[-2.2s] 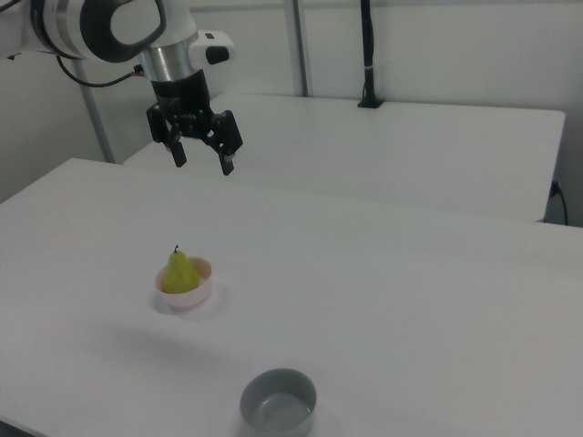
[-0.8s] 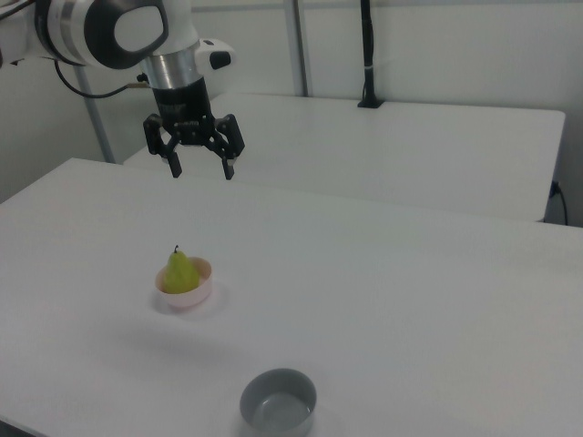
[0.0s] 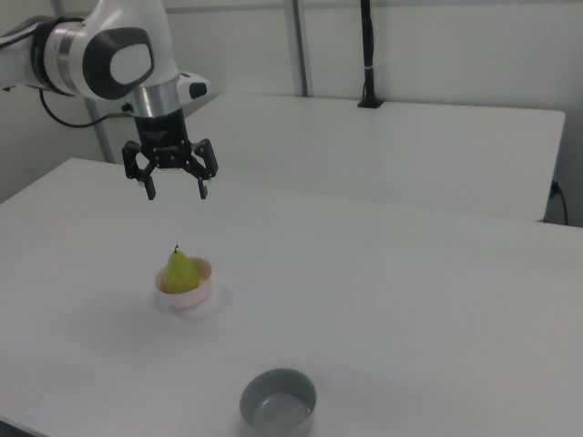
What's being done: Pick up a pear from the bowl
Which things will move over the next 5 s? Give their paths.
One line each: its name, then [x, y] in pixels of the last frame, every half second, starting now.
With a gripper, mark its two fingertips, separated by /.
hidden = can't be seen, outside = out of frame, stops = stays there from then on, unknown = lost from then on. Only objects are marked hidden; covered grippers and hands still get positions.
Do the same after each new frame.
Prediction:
green pear: [181, 274] [181, 274] [181, 274] [181, 274] [179, 274] [177, 250] [176, 222] [174, 194] [205, 198] [242, 206] [272, 225]
gripper: [203, 198]/[156, 198] [192, 221]/[149, 220] [190, 245]/[150, 243] [194, 261]/[155, 258] [189, 271]/[166, 270] [189, 260]/[166, 259] [185, 223]/[161, 221] [186, 189]/[161, 186] [197, 182]/[172, 178] [246, 188]/[216, 187] [308, 217]/[278, 213]

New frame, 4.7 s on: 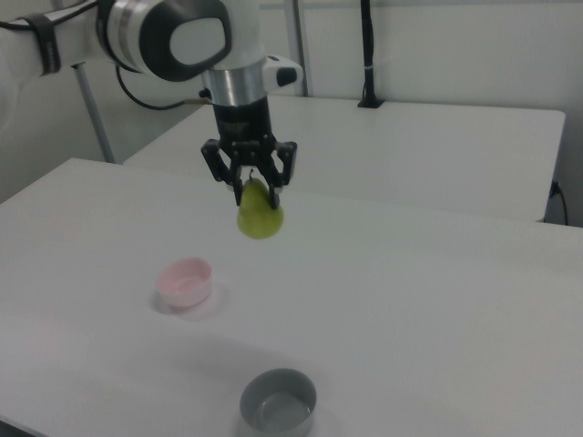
green pear: [260, 210] [283, 238] [307, 266] [327, 290] [325, 295] [324, 300] stops
gripper: [277, 207]/[246, 205] [329, 231]/[300, 228] [341, 274]/[314, 270] [340, 290]/[314, 285] [335, 299]/[309, 294] [344, 294]/[301, 286] [331, 262]/[286, 254] [295, 220]/[252, 209] [239, 187]/[197, 174] [220, 179]/[177, 169] [214, 179]/[169, 173]

